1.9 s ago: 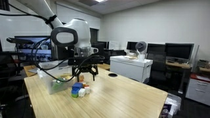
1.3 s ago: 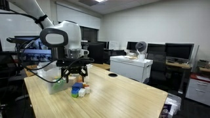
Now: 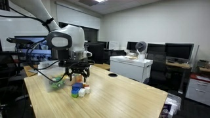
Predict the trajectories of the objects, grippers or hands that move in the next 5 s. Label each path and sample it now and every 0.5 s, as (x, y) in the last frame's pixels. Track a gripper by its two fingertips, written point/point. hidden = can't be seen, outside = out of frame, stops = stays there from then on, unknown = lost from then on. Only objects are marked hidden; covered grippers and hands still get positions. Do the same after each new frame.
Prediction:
dark blue cube: (77, 87) (79, 87) (81, 87) (87, 77) (85, 64) (72, 68) (61, 75) (59, 76) stops
white and red brick: (87, 89) (87, 90) (88, 91) (91, 91) (93, 91) stops
gripper: (84, 82)/(71, 81) (84, 86)/(72, 85) (84, 89)/(76, 88) (92, 82)/(84, 81) (92, 61)/(85, 60) (79, 62)/(71, 60) (83, 60)/(72, 57) (101, 61)/(91, 57) (105, 81)/(95, 76) (101, 89)/(91, 84) (97, 98)/(89, 93)

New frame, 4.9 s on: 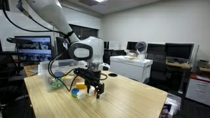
white and red brick: (93, 91) (93, 91) (99, 79) (90, 60) (77, 60) (71, 64) (69, 68) (67, 73) stops
gripper: (98, 98)/(89, 92) (95, 95)/(91, 93) (101, 82)/(97, 81) (94, 60)/(91, 59) (77, 62)/(73, 60) (77, 63)/(70, 60) (88, 56)/(79, 51) (102, 64)/(93, 60) (97, 80)/(90, 74) (88, 83)/(83, 76) (83, 87)/(79, 80)

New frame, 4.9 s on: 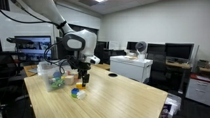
yellow brick: (81, 86) (81, 86) (82, 86) (89, 82) (93, 60) (76, 62) (69, 68) (69, 72) hidden hidden hidden
gripper: (83, 86)/(79, 79) (81, 88)/(78, 81) (85, 86)/(83, 84) (93, 84)/(91, 81) (96, 60)/(94, 58) (79, 60)/(76, 57) (71, 65)/(67, 59) (85, 58)/(79, 51) (96, 71)/(89, 65) (88, 87)/(79, 81) (83, 95)/(72, 90)

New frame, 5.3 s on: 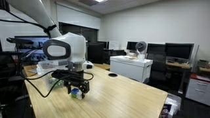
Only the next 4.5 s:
yellow brick: hidden hidden (69, 72) hidden (69, 72) (69, 72) (69, 72) (66, 73) (64, 74) (62, 75)
blue and green brick: (75, 93) (75, 93) (75, 93) (78, 92) (87, 79) (90, 57) (77, 54) (75, 61) (72, 69) (70, 74)
white brick: (80, 95) (80, 95) (80, 94) (82, 93) (91, 81) (93, 59) (81, 55) (81, 63) (82, 72) (82, 77)
gripper: (83, 98)/(70, 93) (84, 97)/(70, 94) (84, 96)/(71, 94) (85, 96)/(76, 94) (96, 83)/(88, 82) (96, 59)/(90, 56) (83, 56)/(76, 53) (81, 57)/(72, 53) (87, 54)/(78, 51) (92, 54)/(83, 51)

